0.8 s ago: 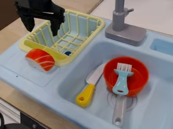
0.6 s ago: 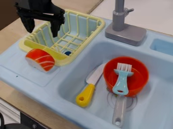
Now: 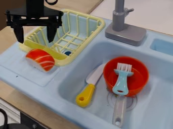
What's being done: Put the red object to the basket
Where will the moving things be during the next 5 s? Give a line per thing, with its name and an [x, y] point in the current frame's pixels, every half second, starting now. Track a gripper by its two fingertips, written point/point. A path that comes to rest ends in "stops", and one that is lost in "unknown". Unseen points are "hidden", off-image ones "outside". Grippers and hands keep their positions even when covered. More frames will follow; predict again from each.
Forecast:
red salmon sushi toy: [40, 60] [40, 60] [40, 60] [40, 60] [45, 60] [47, 59] [49, 47] [52, 27] [58, 34] [63, 40] [69, 47]
black robot gripper: [21, 43]/[50, 42] [19, 50]/[51, 44] [21, 59]/[52, 49] [28, 68]/[56, 55] [34, 67]/[54, 56] [36, 66]/[53, 56] [39, 53]/[55, 43] [41, 32]/[57, 23] [44, 37]/[61, 28] [46, 42]/[65, 33] [49, 47]/[69, 37]

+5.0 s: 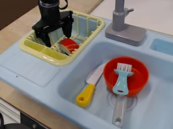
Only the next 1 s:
black robot gripper: [49, 47]/[69, 37] [45, 48]/[70, 42] [41, 50]/[70, 46]

